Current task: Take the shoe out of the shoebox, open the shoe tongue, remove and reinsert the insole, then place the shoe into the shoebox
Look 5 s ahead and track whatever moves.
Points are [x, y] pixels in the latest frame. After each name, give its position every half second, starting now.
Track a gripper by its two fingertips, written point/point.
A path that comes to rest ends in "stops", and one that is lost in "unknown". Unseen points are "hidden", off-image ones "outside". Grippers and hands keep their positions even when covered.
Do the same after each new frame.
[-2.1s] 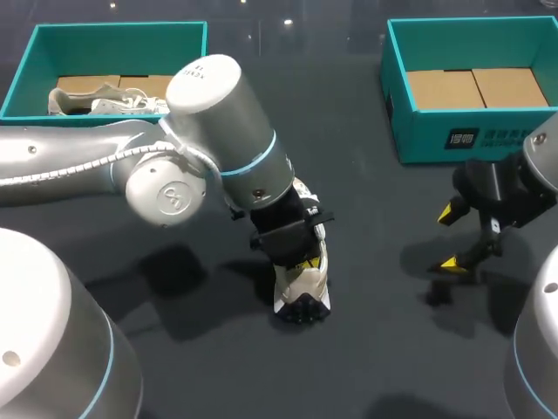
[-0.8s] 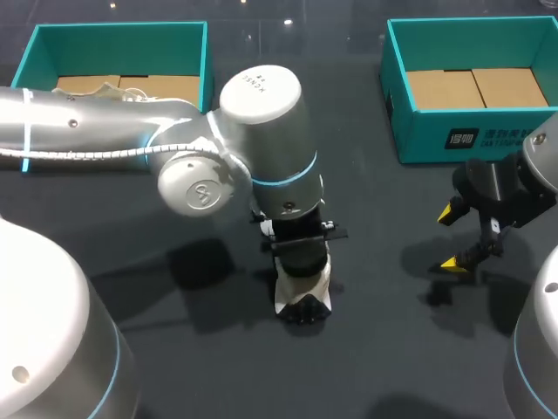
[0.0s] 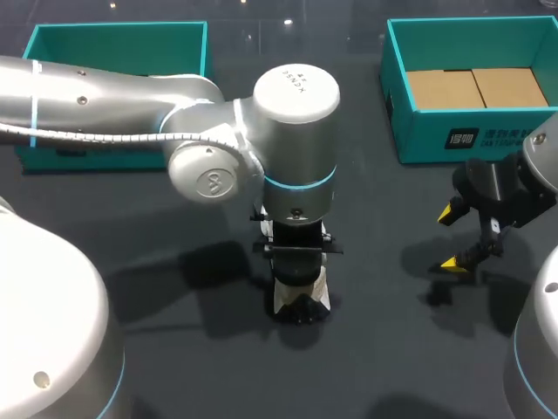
robot's left gripper: [298, 285]/[298, 285] [307, 268]/[307, 268] [299, 245]/[299, 245] [308, 246]/[281, 251] [320, 243]/[272, 253] [320, 230]/[273, 238] [325, 220]/[277, 227] [321, 192]/[275, 200] [317, 166]/[281, 171] [306, 172]/[289, 173] [300, 208]/[284, 208]

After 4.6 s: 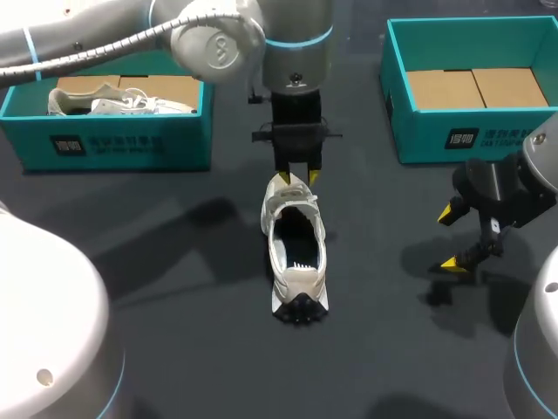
robot's left gripper: [307, 181]/[290, 182] [297, 219]/[282, 219] [300, 223]/[284, 224] [306, 238]/[288, 240] [296, 208]/[258, 220] [307, 204]/[262, 226] [302, 206]/[275, 242] [298, 213]/[288, 253] [297, 245]/[298, 285] [298, 252]/[301, 293] [303, 273]/[307, 314]

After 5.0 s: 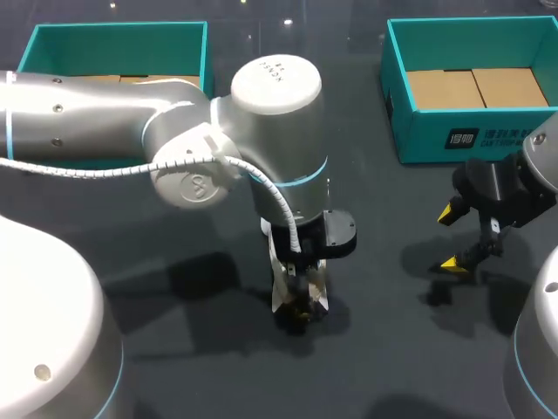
beige sneaker: [296, 247] [296, 247] [296, 246] [293, 239] [294, 205] [280, 160] [280, 126] [233, 65] [210, 40] [157, 17] [89, 6]
robot's left gripper: [303, 273]/[307, 314] [303, 285]/[307, 322] [298, 292]/[301, 316] [300, 299]/[300, 307] [299, 268]/[299, 277] [270, 205]/[269, 212] [272, 190]/[270, 197] [220, 109]/[218, 116] [216, 95]/[214, 102] [149, 43]/[147, 49] [72, 20]/[70, 26]

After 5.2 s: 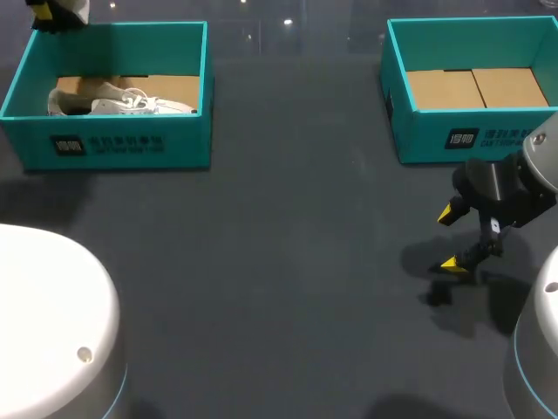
beige sneaker: [63, 3] [48, 2] [47, 1] [56, 1] [77, 5] [90, 11] [98, 20] [106, 28] [112, 35] [115, 46] [118, 57]
robot's left gripper: [48, 12]/[45, 17] [26, 7]/[23, 11] [24, 1]/[19, 5] outside [23, 6]/[14, 8] [22, 6]/[14, 5] [25, 14]/[17, 13] [38, 20]/[30, 19] [47, 36]/[39, 34] [50, 42]/[42, 40] [51, 58]/[44, 56]

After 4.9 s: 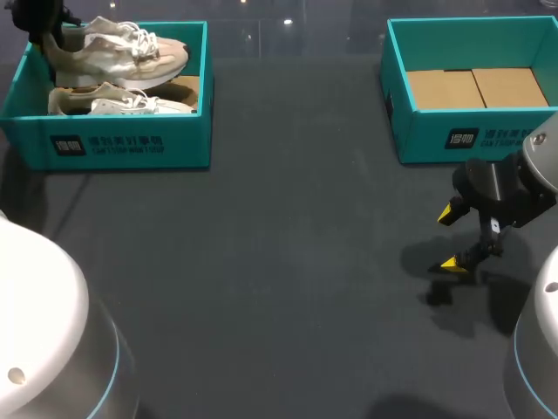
beige sneaker: [117, 55] [121, 65] [127, 69] [129, 71] stops
robot's left gripper: [51, 56]/[44, 54] [58, 67]/[50, 66] [65, 72]/[58, 71] [71, 76]/[64, 74] [77, 77]/[60, 74] [85, 57]/[50, 53] [74, 45]/[33, 42] [61, 62]/[17, 61] [60, 77]/[16, 75] [62, 91]/[20, 91] [73, 106]/[32, 105]

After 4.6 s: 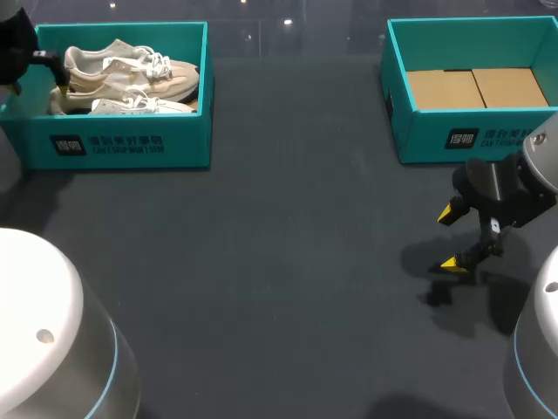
white sneaker with navy logo: [120, 111] [120, 111] [120, 111] [120, 110] [120, 108] [120, 106] [108, 94] [99, 70] [95, 59] [91, 48] [96, 48]
robot's left gripper: [64, 94]/[22, 93] [75, 108]/[34, 107] [79, 117]/[42, 116] [73, 123]/[48, 122] [63, 123]/[55, 122] [55, 118]/[47, 118] [40, 105]/[32, 105] [28, 76]/[20, 76] [18, 52]/[9, 51] [11, 48]/[2, 48] [9, 54]/outside

